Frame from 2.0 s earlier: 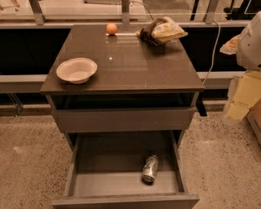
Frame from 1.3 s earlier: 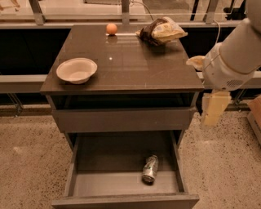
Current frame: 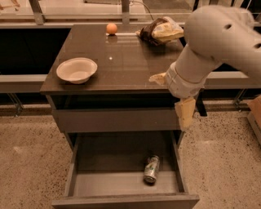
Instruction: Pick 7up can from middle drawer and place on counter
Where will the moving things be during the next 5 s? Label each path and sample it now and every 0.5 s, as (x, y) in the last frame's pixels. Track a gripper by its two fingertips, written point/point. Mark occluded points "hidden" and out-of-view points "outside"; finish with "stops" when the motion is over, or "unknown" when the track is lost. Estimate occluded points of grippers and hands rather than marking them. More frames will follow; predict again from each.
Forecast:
silver and green 7up can: (152, 169) (150, 169) (150, 169) (150, 169) (151, 169) (151, 169) (152, 169) (151, 169) (151, 169) (149, 168) (147, 166)
robot gripper with yellow fingers: (149, 79)/(184, 130) (139, 100)/(178, 143) (136, 108)/(177, 148) (139, 113)/(180, 149) (146, 126)/(186, 155) (147, 131)/(187, 159) (144, 136)/(185, 160) (132, 153)/(174, 171) (123, 165)/(164, 177) (123, 166)/(160, 175) (128, 167)/(157, 175)

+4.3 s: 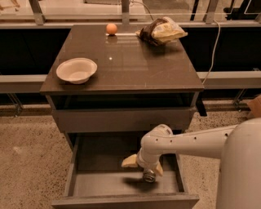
silver and green 7up can: (150, 169) (148, 166) (145, 164) (143, 161) (142, 158) (143, 146) (157, 139) (168, 133) (176, 126) (177, 110) (177, 94)
robot gripper with yellow fingers: (122, 166)/(162, 176) (127, 167)/(158, 175) (131, 168)/(154, 175) (134, 168)/(151, 174) (132, 165)/(149, 171) (133, 151)/(147, 162) (147, 142)/(157, 156) (160, 136)/(169, 150) (169, 131)/(178, 145) (168, 115)/(179, 129) (168, 99)/(181, 114)

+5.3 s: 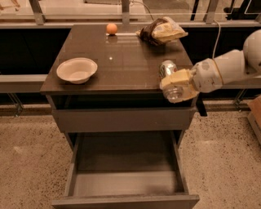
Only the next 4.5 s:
silver and green 7up can: (171, 81) (160, 66) (149, 58) (148, 58) (146, 58) (133, 65) (120, 72) (109, 73) (106, 74) (106, 74)
robot gripper with yellow fingers: (161, 86)/(175, 102) (149, 70)/(162, 86) (138, 60)/(152, 77) (137, 60)/(150, 77) (135, 60)/(148, 77) (130, 56)/(151, 79) (126, 52)/(154, 80) (133, 61)/(146, 74) (140, 60)/(145, 64) (136, 58)/(143, 66)

